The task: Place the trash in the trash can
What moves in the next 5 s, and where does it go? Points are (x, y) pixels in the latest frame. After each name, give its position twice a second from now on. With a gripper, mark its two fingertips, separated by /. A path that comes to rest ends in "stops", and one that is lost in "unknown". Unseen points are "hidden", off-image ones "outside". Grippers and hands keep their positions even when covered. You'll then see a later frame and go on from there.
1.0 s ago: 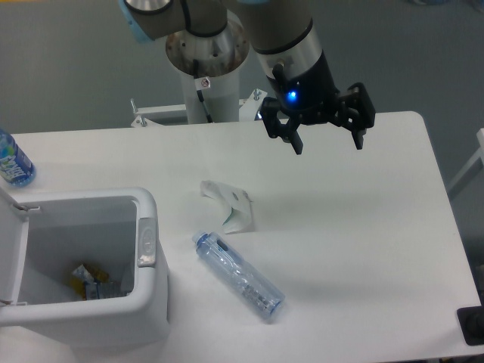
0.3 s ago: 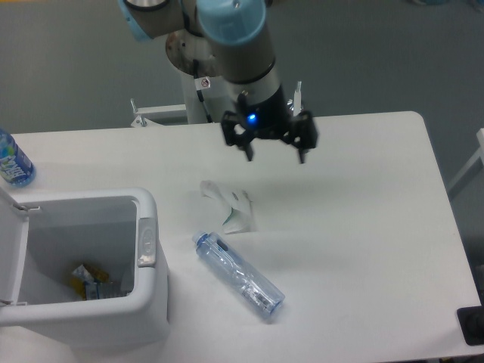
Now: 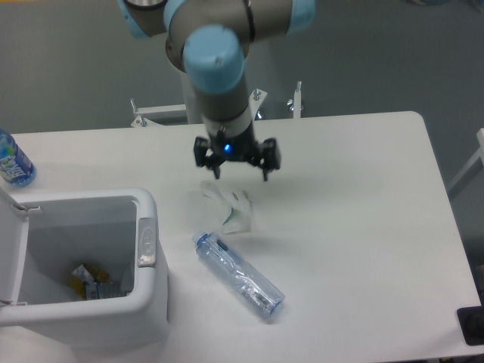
crumpled white plastic wrapper: (230, 206) (230, 206) (230, 206) (236, 203) (242, 204) (193, 206) (126, 241) (104, 274) (104, 279) stops
gripper: (263, 174)/(219, 173) (243, 197)/(204, 195) (233, 199)/(230, 198) (236, 189)/(236, 189) (265, 183)/(265, 183) (217, 181)/(217, 181) (119, 210)/(119, 210) (130, 221)/(64, 202) (250, 237)/(200, 243) (294, 265)/(253, 282) (294, 284)/(258, 304)

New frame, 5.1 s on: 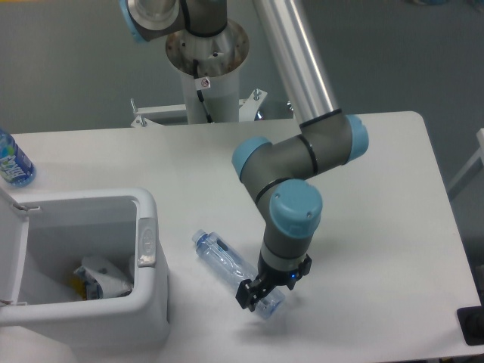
clear plastic bottle: (240, 275) (239, 275) (241, 271) (249, 269) (265, 283) (264, 293) (194, 279) (79, 263) (98, 271) (118, 281) (118, 281)
gripper: (290, 287)/(254, 307) (280, 291)/(244, 310) (277, 294)/(252, 308) (275, 296)/(256, 306) (301, 311)/(280, 322) (317, 323)/(287, 331) (236, 285)/(193, 287) (77, 290)/(29, 285) (109, 277)/(30, 266) (300, 254)/(224, 259) unknown

